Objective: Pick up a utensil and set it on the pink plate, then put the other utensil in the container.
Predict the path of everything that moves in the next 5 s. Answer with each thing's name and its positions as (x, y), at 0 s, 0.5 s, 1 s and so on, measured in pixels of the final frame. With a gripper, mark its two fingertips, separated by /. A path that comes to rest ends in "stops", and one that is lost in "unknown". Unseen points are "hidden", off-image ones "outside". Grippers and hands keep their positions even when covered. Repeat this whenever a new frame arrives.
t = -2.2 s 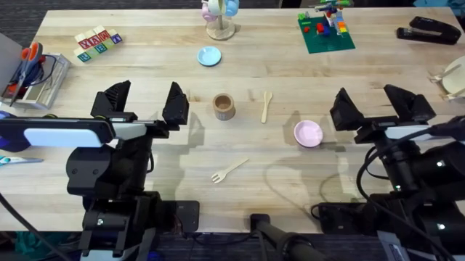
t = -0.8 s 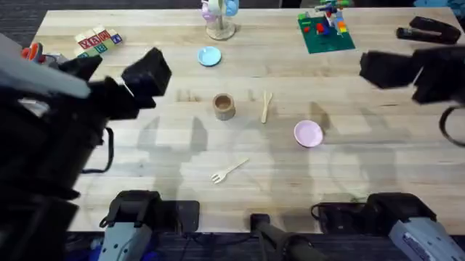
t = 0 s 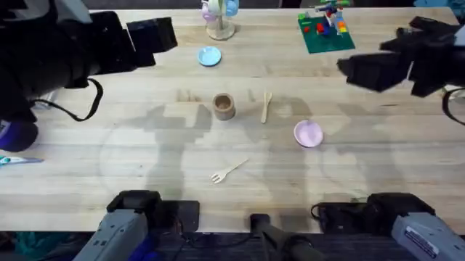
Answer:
wooden fork: (230, 171) (230, 171) (230, 171) (230, 171) (230, 171) (230, 171) (230, 171) (230, 172) (230, 172) (228, 163) (228, 158)
robot's left gripper: (112, 40)/(160, 33) (113, 38)/(163, 43) (122, 34)/(170, 55) (124, 42)/(169, 67) (138, 55)/(175, 77) (139, 53)/(176, 75) (143, 57)/(178, 78) (153, 65)/(182, 86) (157, 62)/(186, 84) stops
robot's right gripper: (342, 59)/(380, 44) (294, 114)/(308, 80) (270, 166)/(263, 122) (269, 173)/(259, 128) (266, 173)/(257, 130) (252, 172)/(243, 135) (246, 171)/(236, 137) (246, 173)/(236, 141) (244, 174)/(234, 144) (241, 164)/(239, 158) (240, 161)/(240, 161)

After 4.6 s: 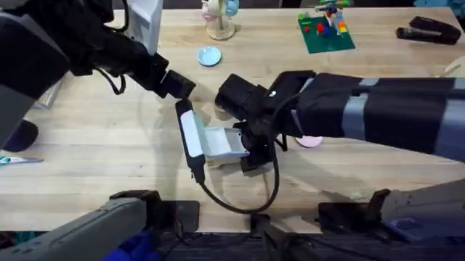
wooden fork: (227, 160) (228, 157) (251, 128) (292, 105) (312, 112) (318, 131) (314, 128) (312, 129) (307, 134) stops
robot's left gripper: (158, 62)/(186, 84) (158, 62)/(186, 84) (161, 62)/(190, 83) (191, 56)/(214, 77) stops
robot's right gripper: (240, 162)/(240, 161) (241, 161)/(241, 161) (253, 136)/(253, 136) (299, 115)/(299, 115) (317, 122)/(317, 122) (324, 145)/(324, 145) (321, 138)/(321, 137) (320, 139)/(320, 139) (318, 140)/(320, 137) (312, 153)/(326, 125) (311, 138)/(330, 112)

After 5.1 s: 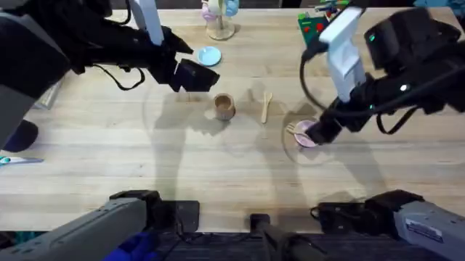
wooden spoon: (266, 107) (266, 107) (266, 107) (266, 107) (266, 107) (266, 107) (266, 107) (266, 107) (266, 107) (267, 103) (270, 86)
robot's left gripper: (193, 51)/(216, 73) (192, 50)/(216, 72) (169, 49)/(190, 74) (144, 58)/(164, 84) (146, 65)/(163, 89) stops
robot's right gripper: (309, 129)/(331, 105) (305, 99)/(340, 95) (301, 91)/(336, 91) (273, 85)/(307, 85) (255, 93)/(288, 95) (255, 100)/(286, 101) (255, 103)/(283, 104) (254, 105)/(280, 104) (258, 104)/(273, 104) (266, 103)/(266, 103) (268, 96)/(268, 96)

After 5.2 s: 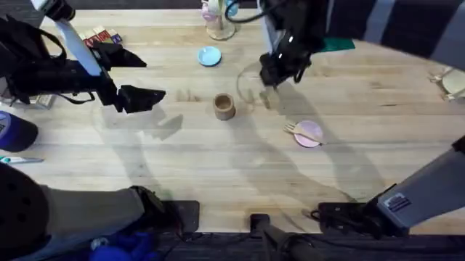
wooden spoon: (272, 79) (277, 60) (276, 42) (255, 36) (249, 41) (243, 45) (234, 63) (220, 75) (216, 81) (217, 87) (218, 91)
robot's left gripper: (146, 65)/(163, 89) (146, 65)/(164, 89) (156, 70)/(168, 100) (170, 82)/(175, 112) (177, 82)/(180, 113) stops
robot's right gripper: (272, 82)/(272, 82) (279, 65)/(279, 65) (271, 36)/(271, 36) (254, 30)/(254, 30) (249, 38)/(249, 38) (246, 42)/(246, 41) (237, 58)/(237, 57) (222, 74)/(222, 74) (216, 77)/(216, 77) (216, 86)/(216, 86) (217, 90)/(217, 90)

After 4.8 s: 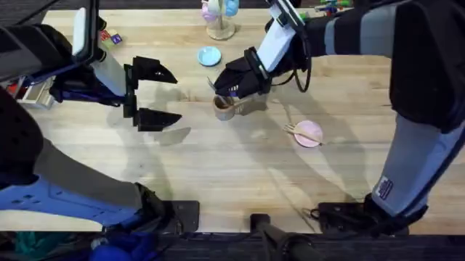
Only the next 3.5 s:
wooden spoon: (217, 91) (219, 91) (221, 92) (221, 93) (230, 95) stops
robot's right gripper: (217, 89)/(217, 89) (220, 88)/(219, 88) (221, 90)/(221, 89) (221, 90)/(221, 90) (228, 106)/(215, 76) (233, 100)/(222, 72) (245, 70)/(237, 35) (254, 41)/(257, 12)

